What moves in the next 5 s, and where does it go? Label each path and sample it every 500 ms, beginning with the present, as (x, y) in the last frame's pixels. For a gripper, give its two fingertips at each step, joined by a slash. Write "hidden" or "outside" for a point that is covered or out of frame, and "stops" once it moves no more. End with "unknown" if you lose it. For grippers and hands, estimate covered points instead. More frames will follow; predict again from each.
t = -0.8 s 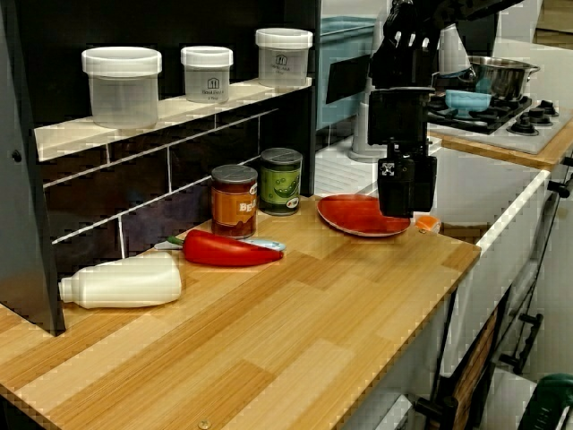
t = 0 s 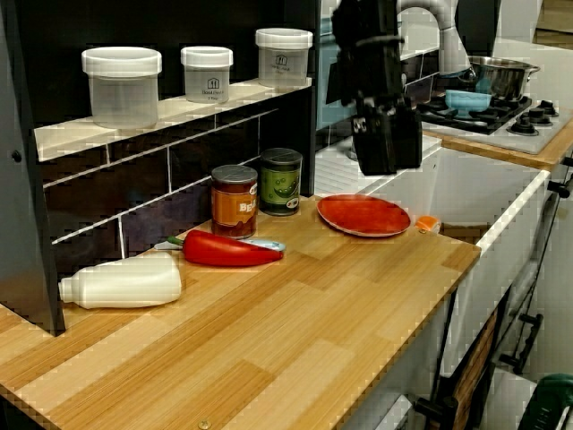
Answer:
black robot gripper: (378, 173)/(407, 167) (335, 200)/(354, 179) (321, 216)/(335, 192) (310, 228)/(323, 202) (288, 231)/(301, 206) (266, 233)/(279, 210) (254, 234)/(268, 211) (245, 234)/(259, 211) (234, 237)/(250, 213) (220, 242)/(239, 221) (218, 252)/(238, 230)

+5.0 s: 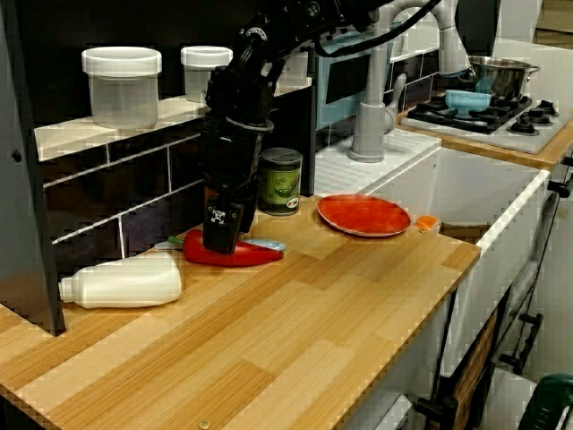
red chili pepper: (227, 249) (230, 245) (233, 240) (237, 236) (247, 235) (259, 231) (273, 211) (286, 191) (288, 189) (286, 192) (285, 193)
knife with light blue handle: (222, 245) (226, 249) (229, 252) (234, 256) (247, 262) (258, 267) stops
black robot gripper: (218, 252)/(238, 230) (219, 257)/(238, 236) (220, 263)/(237, 242) (223, 267)/(239, 247) (235, 267)/(250, 247) (248, 263)/(262, 244) (262, 245)/(276, 226) (277, 227)/(289, 208) (277, 227)/(290, 208) (274, 232)/(289, 212) (272, 235)/(287, 214)

